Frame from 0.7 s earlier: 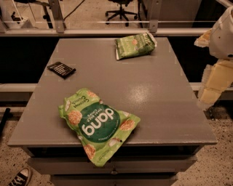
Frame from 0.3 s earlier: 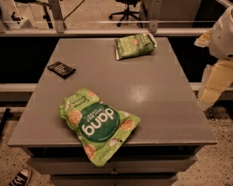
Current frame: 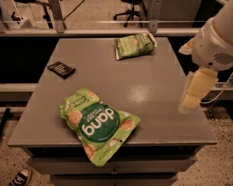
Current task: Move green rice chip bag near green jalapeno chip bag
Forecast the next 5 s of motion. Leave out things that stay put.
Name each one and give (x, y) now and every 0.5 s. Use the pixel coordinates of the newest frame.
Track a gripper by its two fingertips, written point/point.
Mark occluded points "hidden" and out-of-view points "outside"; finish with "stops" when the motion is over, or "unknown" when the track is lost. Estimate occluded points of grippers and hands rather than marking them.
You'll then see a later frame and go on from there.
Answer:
green Dang rice chip bag: (98, 125) (98, 125) (98, 125) (98, 124) (97, 122) (120, 107) (147, 93) (168, 83) (173, 78) (195, 55) (197, 46)
robot gripper with yellow fingers: (184, 112)/(179, 51) (146, 121)/(148, 67) (118, 127)/(125, 80) (102, 129)/(109, 94) (98, 125)/(102, 108) (120, 103)/(124, 93) (146, 87)/(149, 79) (166, 76)/(169, 69) (170, 72)/(174, 65) (194, 51)/(198, 47) (198, 42)/(201, 39)

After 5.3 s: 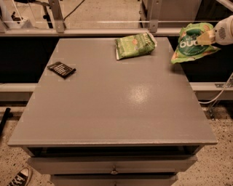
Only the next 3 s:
green Dang rice chip bag: (194, 43) (182, 46) (169, 48) (162, 49) (159, 49) stops
green jalapeno chip bag: (135, 46) (135, 46) (135, 46) (130, 46) (127, 46) stops
robot gripper with yellow fingers: (197, 40)/(199, 37) (184, 42)/(187, 39) (172, 44)/(174, 41) (165, 46)/(168, 43) (161, 49)/(165, 44) (163, 54)/(180, 38) (176, 60)/(207, 35)

